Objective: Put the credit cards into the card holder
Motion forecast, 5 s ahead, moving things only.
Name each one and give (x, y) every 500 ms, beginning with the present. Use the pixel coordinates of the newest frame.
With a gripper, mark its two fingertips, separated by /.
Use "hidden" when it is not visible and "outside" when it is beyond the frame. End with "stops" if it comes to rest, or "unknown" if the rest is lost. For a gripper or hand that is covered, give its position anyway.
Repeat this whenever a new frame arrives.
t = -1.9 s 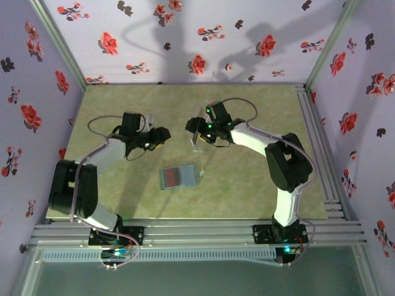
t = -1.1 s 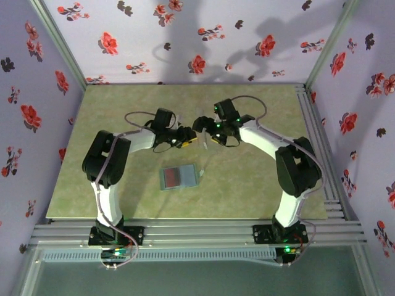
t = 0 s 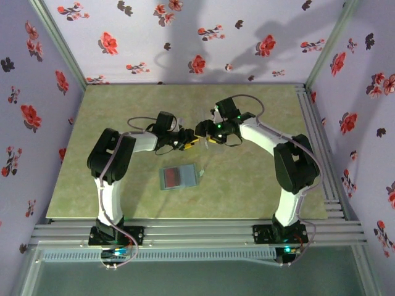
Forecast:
black credit card: (206, 136) (206, 135) (207, 131) (206, 133) (202, 140) (184, 170) (184, 175) (182, 175) (180, 175) (178, 176) (176, 175)
robot's left gripper: (194, 144)/(199, 139) (195, 144)/(199, 139) (196, 144)/(200, 139) (195, 143)/(199, 138) (184, 135)/(189, 130) (164, 170)/(172, 165) (162, 182)/(166, 179) (163, 182)/(165, 181) (160, 181)/(161, 181) (157, 180)/(158, 180) (152, 180)/(152, 180)
robot's right gripper: (196, 135)/(207, 139) (200, 135)/(206, 137) (205, 134)/(207, 135) (213, 131)/(213, 131) (212, 138)/(212, 138) (189, 172)/(189, 172) (188, 178)/(188, 178) (187, 178)/(187, 178) (185, 178)/(185, 178) (184, 179)/(184, 179) (180, 178)/(180, 178)

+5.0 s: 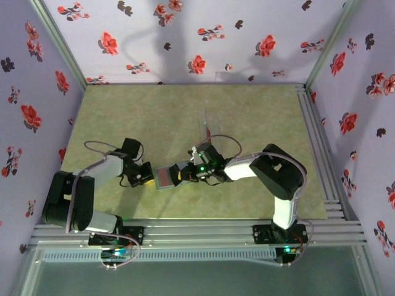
robot's right gripper: (180, 178)/(180, 178) (180, 177)/(183, 178) (180, 176)/(181, 176) (177, 175)/(180, 176) (177, 176)/(179, 176) (173, 177)/(178, 177) (175, 177)/(181, 176) (174, 181)/(183, 178) (177, 181)/(182, 179) (171, 183)/(175, 181) (172, 174)/(182, 171)

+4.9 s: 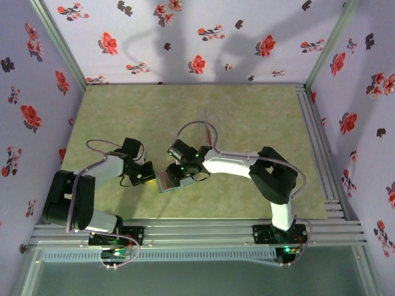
teal card holder: (175, 178) (175, 178) (176, 179) (177, 180) (176, 181) (175, 182) (175, 183) (178, 182) (180, 182) stops
black credit card: (174, 178) (173, 178) (172, 179) (170, 181) (169, 181) (168, 182) (167, 182) (169, 182) (172, 182) stops
robot's left gripper: (154, 179)/(154, 178) (156, 179)/(156, 178) (156, 178)/(156, 178) (156, 180)/(156, 180) (157, 187)/(158, 186) (159, 186)/(159, 186) (159, 186)/(160, 186) (161, 184)/(162, 184) (162, 180)/(163, 180) (164, 165)/(168, 162) (187, 141)/(197, 138)
robot's right gripper: (172, 175)/(181, 173) (170, 175)/(180, 173) (166, 178)/(174, 175) (170, 181)/(180, 179) (167, 186)/(176, 183) (165, 186)/(174, 183) (164, 186)/(174, 184) (174, 188)/(186, 185) (181, 186)/(194, 182) (189, 164)/(204, 161) (228, 154)/(248, 156)

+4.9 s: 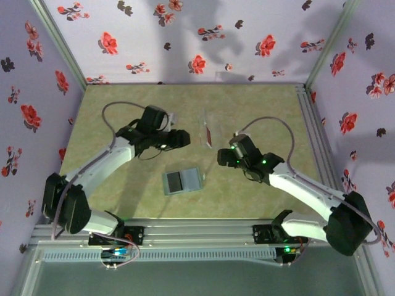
red credit card: (208, 136) (207, 136) (207, 137) (202, 137) (198, 137) (197, 137) (196, 138) (196, 138) (196, 137) (194, 136) (187, 134)
clear plastic card stand: (209, 131) (208, 131) (207, 131) (205, 131) (202, 131) (201, 131) (201, 131) (201, 131) (200, 131) (198, 131) (194, 130)
robot's left gripper: (181, 144)/(190, 141) (192, 136)/(209, 135) (193, 138)/(208, 138) (189, 135)/(201, 135) (189, 133)/(197, 134) (188, 132)/(197, 134) (188, 131)/(197, 133) (193, 132)/(200, 134) (191, 132)/(198, 135) (189, 129)/(193, 131) (191, 129)/(191, 129)
robot's right gripper: (223, 154)/(241, 155) (245, 160)/(265, 165) (246, 163)/(264, 167) stops

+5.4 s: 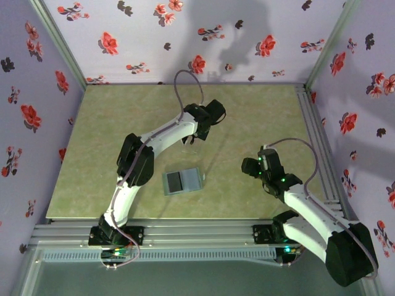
robot's left gripper: (192, 130)/(192, 130) (191, 130)/(191, 130) (184, 129)/(185, 129) (183, 129)/(184, 129) (184, 128)/(184, 128) (183, 127)/(184, 127) (183, 127)/(184, 128) (182, 127)/(186, 128) (180, 127)/(190, 129) (178, 130)/(188, 134) (180, 131)/(184, 132)

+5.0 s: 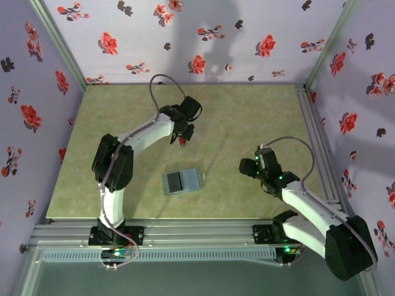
red credit card: (184, 136) (184, 136) (184, 136) (185, 138) hidden hidden hidden hidden (188, 135) (206, 147) (210, 145)
clear plastic card stand: (191, 132) (191, 132) (191, 132) (191, 132) (190, 131) (186, 129) (184, 127) stops
robot's left gripper: (181, 131)/(184, 132) (182, 128)/(184, 129) (179, 127)/(188, 131) (176, 128)/(185, 134) (177, 127)/(185, 134) (177, 125)/(183, 130) (180, 127)/(181, 127) (181, 129)/(181, 130) (190, 129)/(191, 130) (203, 144)/(203, 144) (205, 142)/(205, 142)
robot's right gripper: (244, 163)/(259, 166) (244, 163)/(259, 166) (244, 162)/(259, 166) (244, 163)/(259, 166) (244, 163)/(259, 166) (244, 163)/(259, 166) (244, 163)/(259, 166) (243, 164)/(259, 167) (232, 156)/(245, 161) (212, 149)/(219, 154) (214, 141)/(214, 141)

